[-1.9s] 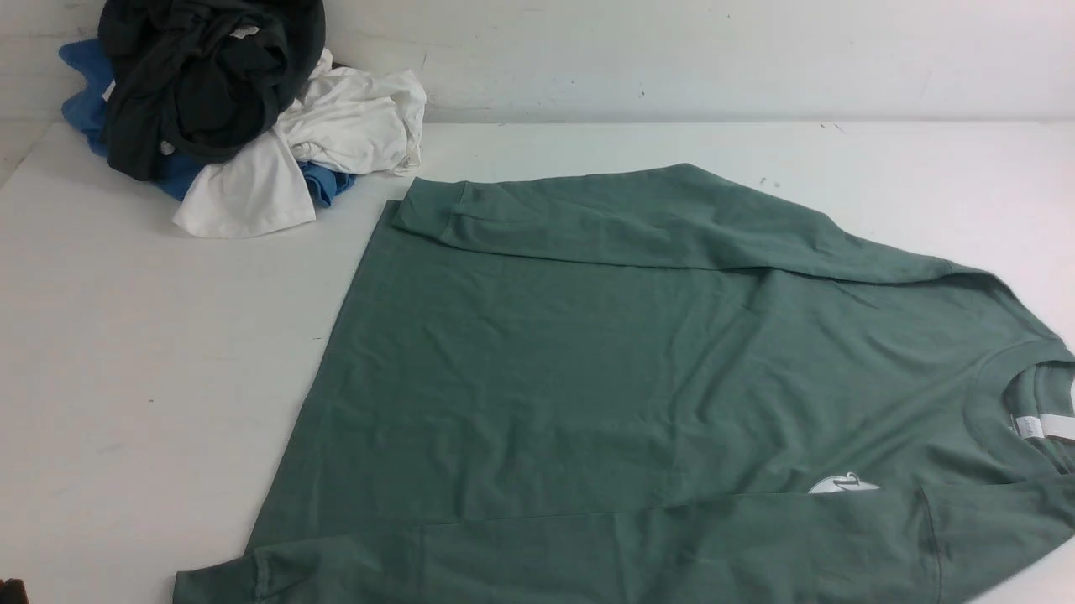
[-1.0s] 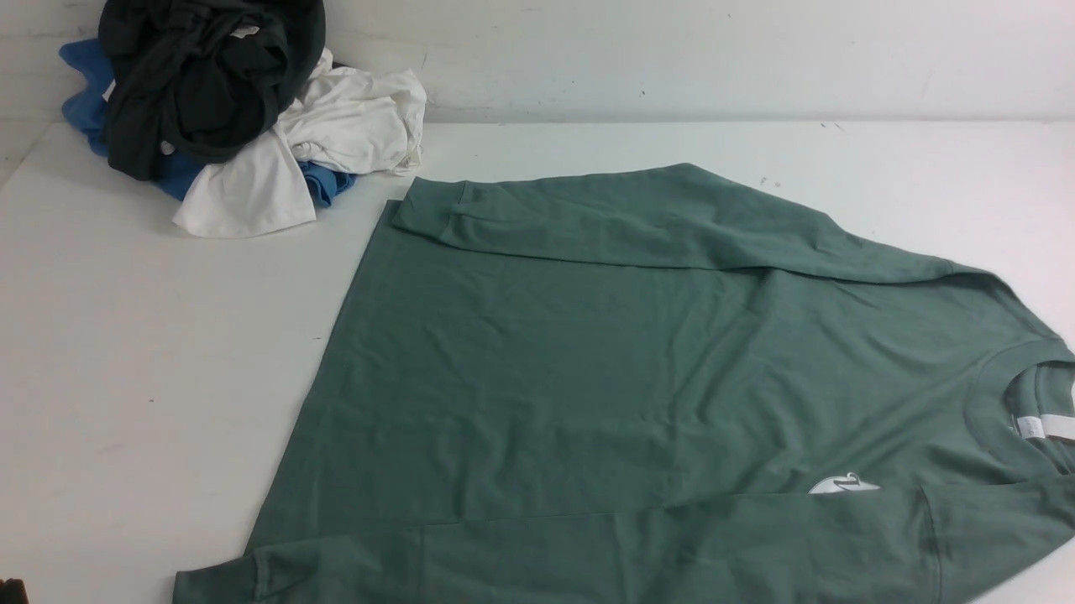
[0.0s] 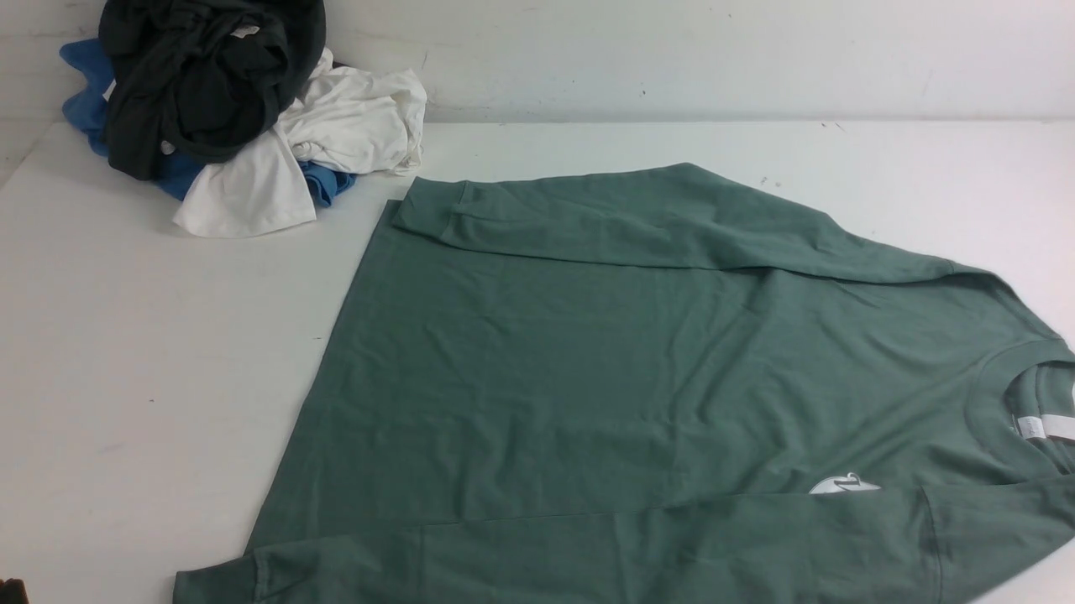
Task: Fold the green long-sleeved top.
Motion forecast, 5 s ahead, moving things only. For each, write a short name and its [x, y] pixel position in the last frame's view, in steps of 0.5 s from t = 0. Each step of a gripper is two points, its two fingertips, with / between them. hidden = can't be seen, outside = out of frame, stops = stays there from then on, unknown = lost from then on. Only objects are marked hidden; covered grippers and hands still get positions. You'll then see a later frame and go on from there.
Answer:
robot's left gripper: [13, 602]/[13, 602] [77, 595]/[77, 595] [85, 561]/[86, 561] [64, 424]/[64, 424] [158, 533]/[178, 539] [169, 594]/[224, 602] [186, 598]/[201, 601] [178, 513]/[184, 514] [315, 252]/[320, 255] [347, 162]/[352, 164] [352, 197]/[357, 199]
robot's right gripper: outside outside outside outside outside [1038, 446]/[1038, 446] [1009, 445]/[1009, 445] [1006, 434]/[1006, 434] [1065, 449]/[1065, 449] [1003, 478]/[1043, 476] [917, 505]/[967, 503]

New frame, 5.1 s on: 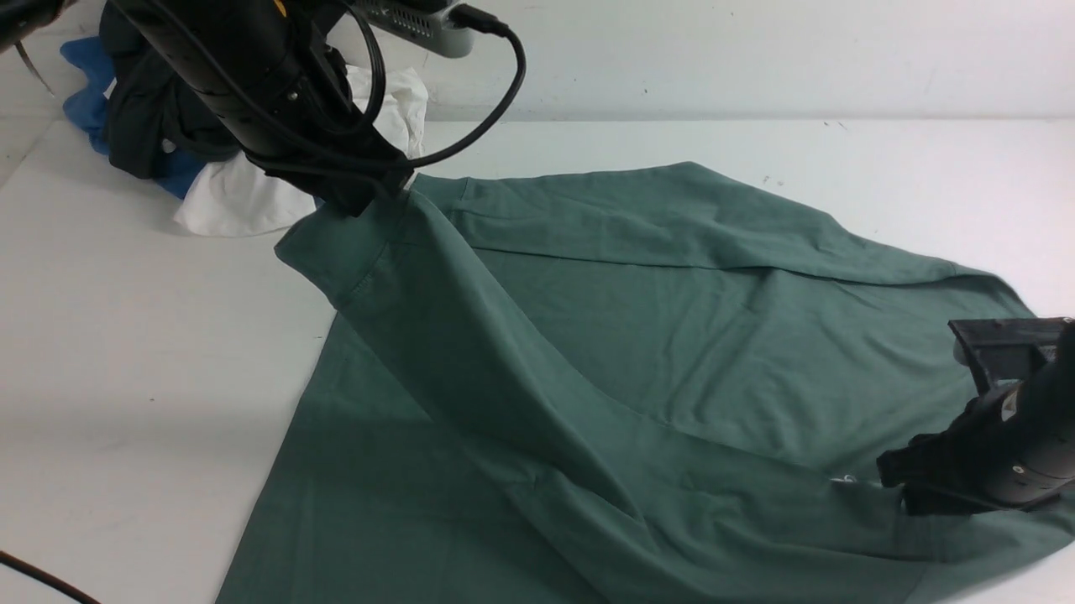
robot's left gripper: [352, 197]/[357, 200] [357, 206]/[361, 209] [356, 209]/[360, 212] [354, 214]/[359, 216] [354, 216]/[359, 218] [405, 192]/[410, 194] [401, 239]/[409, 242] [374, 162]/[428, 169] [402, 196]/[449, 199] [417, 202]/[439, 203] [421, 198]/[422, 198]
robot's right gripper: [913, 505]/[962, 503] [916, 508]/[936, 505] [926, 508]/[930, 508] [900, 504]/[943, 500] [947, 497]/[950, 497] [1067, 549]/[1071, 549] [1049, 534]/[1066, 532] [1007, 359]/[1063, 356] [966, 300]/[1018, 297] [957, 309]/[1009, 305] [957, 309]/[1009, 305]

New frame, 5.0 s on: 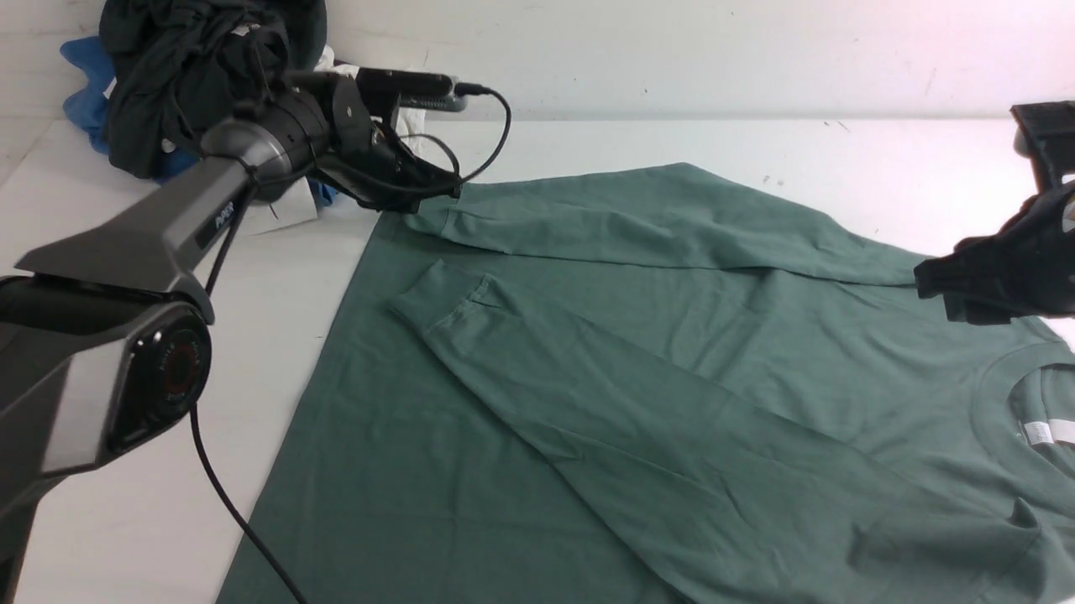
green long-sleeved top: [652, 416] [650, 419] [649, 426] [648, 431] [648, 431] [647, 432] [640, 438] [633, 443] [634, 443] [651, 401] [653, 328]
robot's left gripper: [421, 198]/[422, 198] [427, 158]/[428, 158] [343, 360]/[345, 360] [323, 365]/[365, 393] outside outside outside outside outside [217, 525]/[218, 527] [272, 186]/[274, 189]
robot's right gripper: [957, 309]/[1009, 305] [1033, 249]/outside [1019, 283]/outside [968, 404]/[1016, 381] outside/[947, 561] outside/[957, 563] outside/[966, 551] outside/[965, 583] outside/[935, 600] [984, 529]/[985, 525] [943, 272]/[945, 270]

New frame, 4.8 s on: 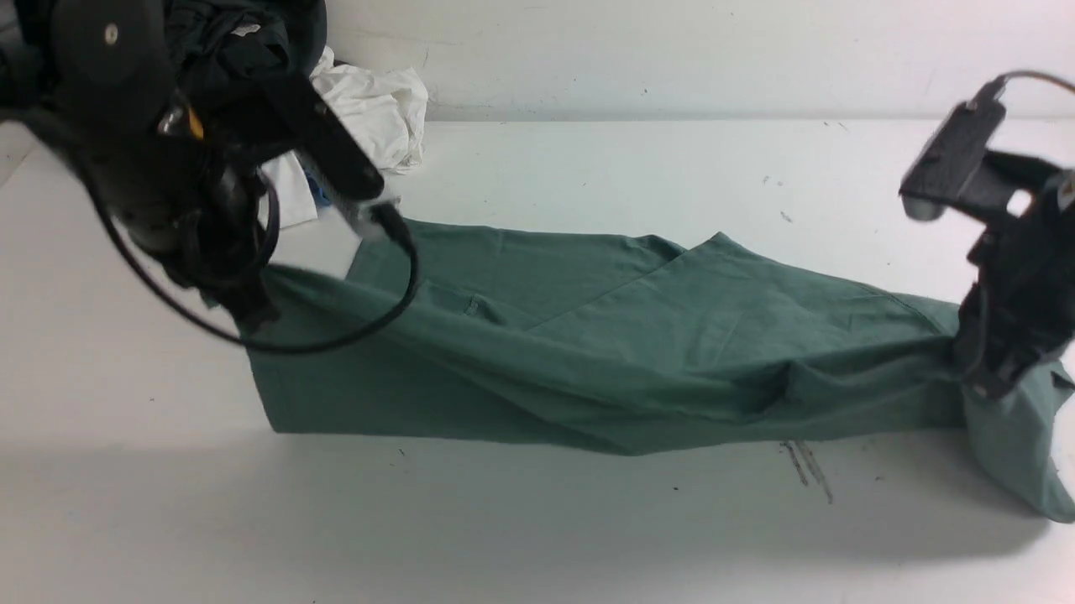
green long-sleeved top: [658, 349] [645, 297] [663, 310] [682, 322] [670, 323] [658, 324] [658, 324] [635, 339] [610, 357] [584, 374] [584, 374]
robot's left gripper: [239, 286]/[241, 289] [300, 146]/[302, 149] [361, 192]/[370, 202] [313, 210]/[354, 225] [400, 325]/[401, 325] [398, 330]/[398, 330] [399, 330]/[399, 330] [364, 332]/[364, 332] [279, 397]/[279, 397] stops
robot's right gripper: [966, 369]/[967, 366] [915, 219]/[917, 217] [878, 272]/[880, 270] [869, 255]/[873, 254] [880, 263]/[916, 253] [917, 420]/[964, 408] [907, 423]/[941, 411] [961, 384]/[963, 383] [1002, 327]/[1004, 327] [980, 349]/[984, 348] [976, 287]/[1023, 288]

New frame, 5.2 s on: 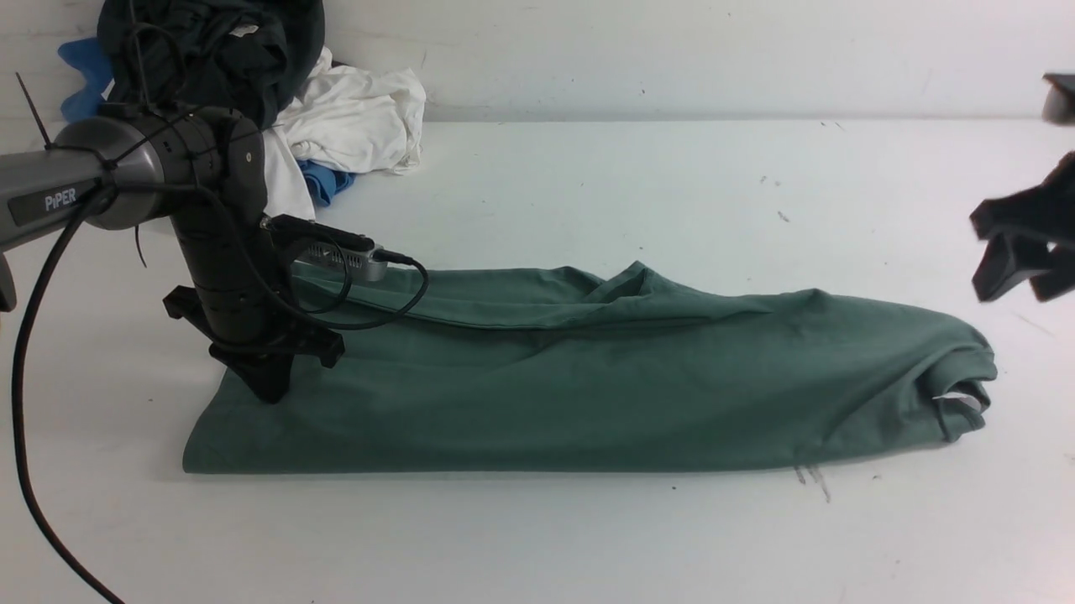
green long-sleeved top: [584, 374] [584, 374] [586, 374] [593, 374] [595, 374] [595, 374] [571, 351] [569, 350] [567, 349] [566, 349] [616, 348]
robot's right gripper: [978, 296]/[1027, 296] [929, 417]/[978, 414] [972, 408]/[974, 408] [1041, 427]/[1053, 427] [911, 286]/[950, 280] [635, 319]/[635, 319] [641, 237]/[641, 237] [906, 164]/[906, 164] [971, 364]/[993, 364] [901, 359]/[973, 371] [928, 330]/[933, 330]

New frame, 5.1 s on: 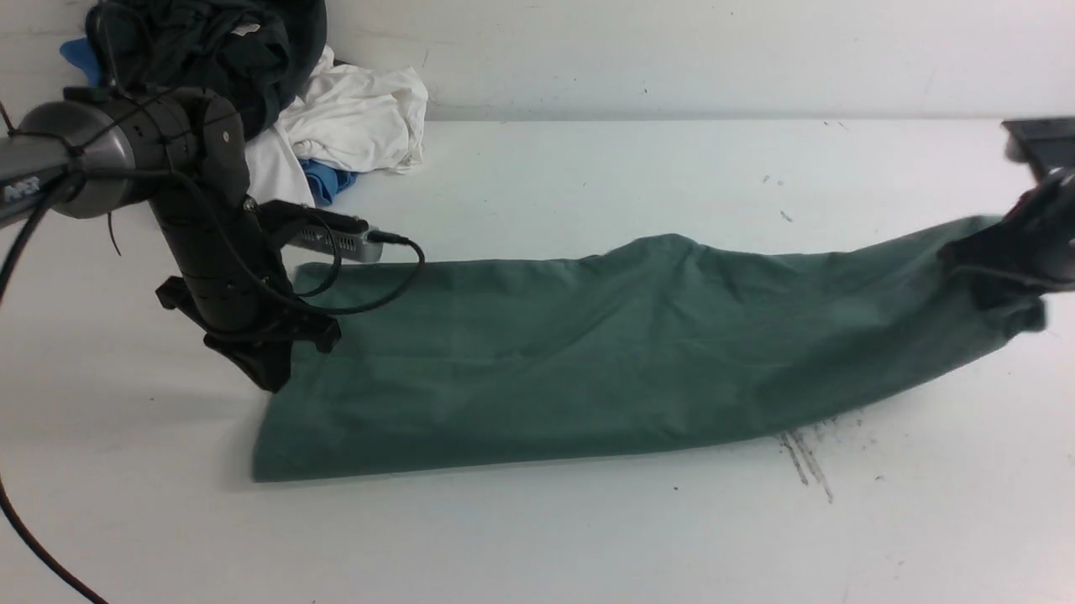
green long-sleeved top: [628, 347] [823, 322] [742, 356] [725, 362] [704, 364] [632, 369] stops
robot's left gripper: [278, 381]/[278, 381] [250, 276]/[250, 276] [285, 287]/[285, 287] [515, 277]/[515, 277] [554, 405]/[554, 405] [452, 343]/[452, 343] [213, 336]/[213, 336] [63, 601]/[63, 601] [37, 579]/[37, 579] stops
robot's right gripper: [982, 301]/[988, 301] [971, 122]/[977, 120] [599, 258]/[629, 250] [853, 244]/[879, 234] [835, 402]/[835, 402] [768, 347]/[768, 347] [994, 50]/[995, 50] outside outside outside outside

